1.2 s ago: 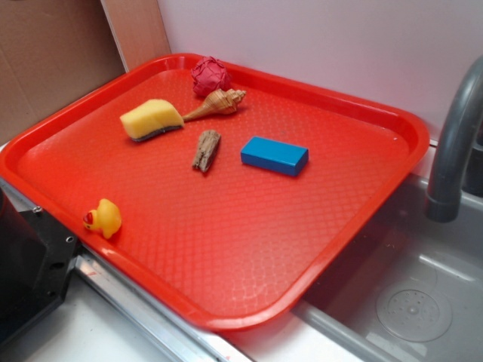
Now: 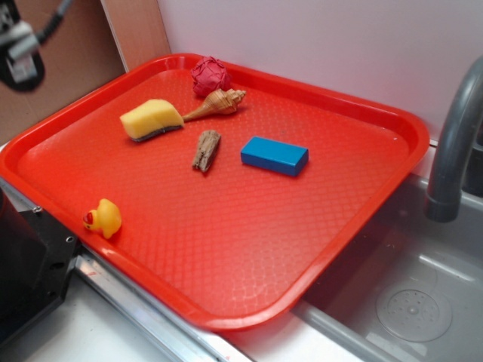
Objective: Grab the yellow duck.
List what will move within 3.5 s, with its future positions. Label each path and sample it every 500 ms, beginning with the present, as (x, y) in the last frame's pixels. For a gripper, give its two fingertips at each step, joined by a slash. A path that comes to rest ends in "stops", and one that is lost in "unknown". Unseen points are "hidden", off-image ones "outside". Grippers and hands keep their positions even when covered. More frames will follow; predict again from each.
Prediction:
yellow rubber duck: (103, 219) (103, 219) (103, 219) (104, 219) (104, 220) (98, 216) (73, 124) (23, 25)
robot's right gripper: outside/(37, 82) (51, 130)/(93, 151) (91, 177)/(128, 205) (104, 195)/(138, 223) (113, 213)/(141, 237) (111, 219)/(134, 238) (93, 132)/(119, 145) (48, 32)/(70, 35)

